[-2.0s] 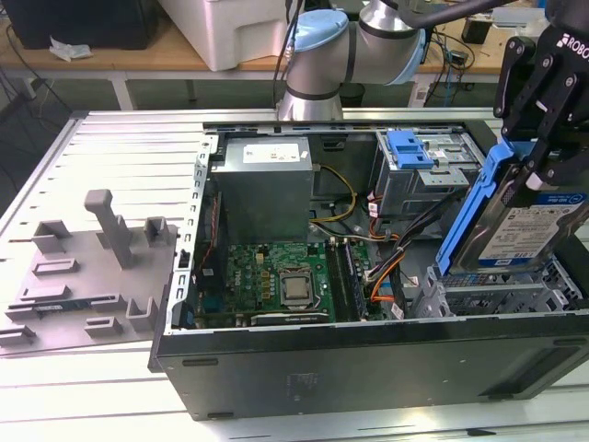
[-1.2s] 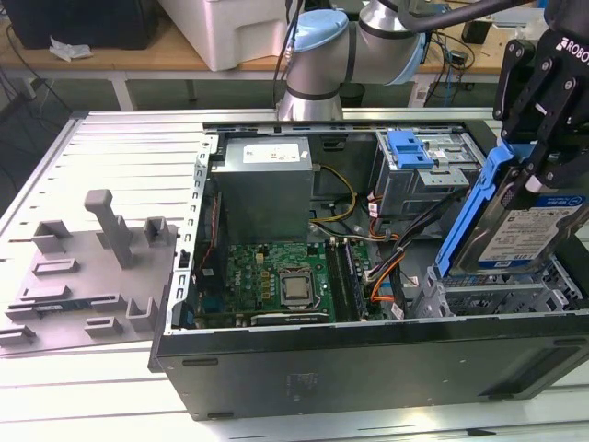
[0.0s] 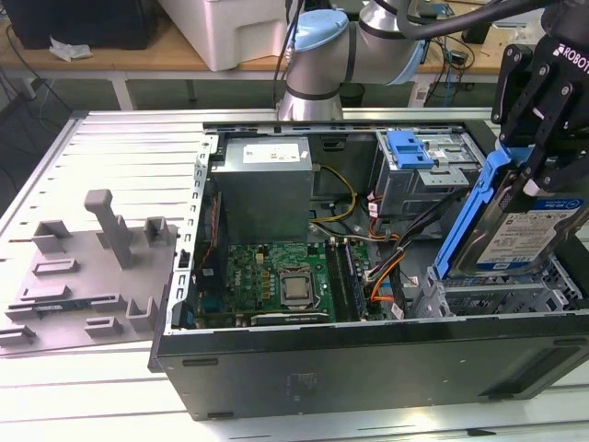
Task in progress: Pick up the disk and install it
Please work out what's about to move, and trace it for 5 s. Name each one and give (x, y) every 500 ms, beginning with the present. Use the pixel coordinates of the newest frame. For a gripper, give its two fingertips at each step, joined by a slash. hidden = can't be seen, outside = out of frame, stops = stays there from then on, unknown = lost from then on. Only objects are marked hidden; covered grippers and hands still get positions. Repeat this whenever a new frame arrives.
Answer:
gripper: (498, 183)/(513, 205) (497, 184)/(512, 206) (497, 186)/(511, 208) (495, 189)/(509, 211) (495, 189)/(509, 211) (494, 190)/(509, 212) (494, 191)/(508, 213) (493, 192)/(507, 214) stops

